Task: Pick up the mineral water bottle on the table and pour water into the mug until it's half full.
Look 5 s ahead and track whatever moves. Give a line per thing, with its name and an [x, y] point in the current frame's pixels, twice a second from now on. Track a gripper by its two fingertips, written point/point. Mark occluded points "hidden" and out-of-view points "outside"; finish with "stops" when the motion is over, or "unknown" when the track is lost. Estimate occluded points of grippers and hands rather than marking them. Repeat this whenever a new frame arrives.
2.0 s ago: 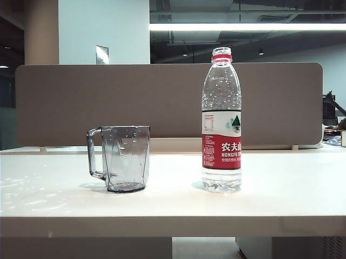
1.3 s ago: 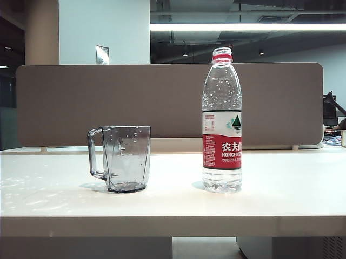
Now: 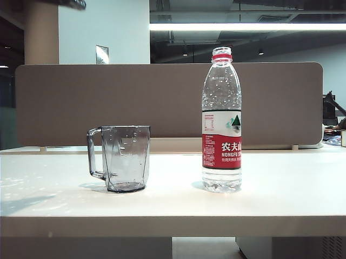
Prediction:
clear water bottle with red label: [222, 121] [222, 121] [222, 121] [222, 121] [222, 121] [222, 121] [222, 121] [222, 121] [218, 120] [211, 115] [209, 105]
robot's left gripper: [84, 9]/[84, 9] [85, 29]/[85, 29] [85, 31]/[85, 31] [58, 76]/[58, 76] [60, 75]/[60, 75] stops
robot's right gripper: outside outside outside outside [293, 77]/[315, 82] [257, 138]/[297, 140] [214, 139]/[255, 143] [196, 130]/[235, 134] [198, 142]/[221, 143] [203, 141]/[220, 135] [214, 127]/[223, 112]

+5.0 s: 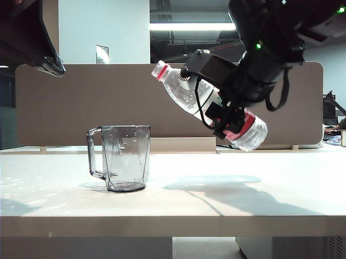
clear water bottle with red label: [209, 105] [208, 107] [206, 102] [203, 96] [202, 100] [202, 96] [200, 86] [200, 80] [198, 77] [197, 75] [217, 93]
robot's right gripper: [214, 128]/[223, 113] [218, 125]/[220, 107] [221, 123]/[219, 104] [215, 106]/[214, 87] [217, 113]/[213, 95] [218, 109]/[212, 91] [214, 91]/[209, 73] [215, 91]/[211, 73] [213, 92]/[213, 74] [188, 98]/[205, 93] [200, 116]/[219, 120]

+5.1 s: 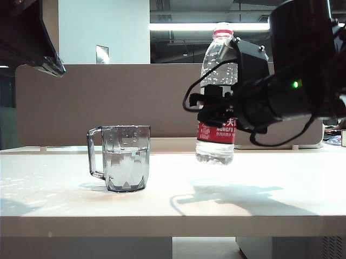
clear water bottle with red label: [219, 96] [214, 117] [213, 121] stops
robot's left gripper: [61, 73]/[61, 73] [61, 73]/[61, 73] [61, 73]/[61, 73] [61, 73]/[61, 73] [61, 73]/[61, 73] [61, 73]/[61, 73] [61, 73]/[61, 73] [62, 73]/[62, 73] [62, 73]/[62, 73] [61, 71]/[61, 71] outside
robot's right gripper: [200, 117]/[219, 121] [194, 137]/[214, 140] [194, 143]/[217, 144] [197, 148]/[236, 149] [259, 102]/[271, 104] [309, 102]/[309, 102] outside outside outside stops

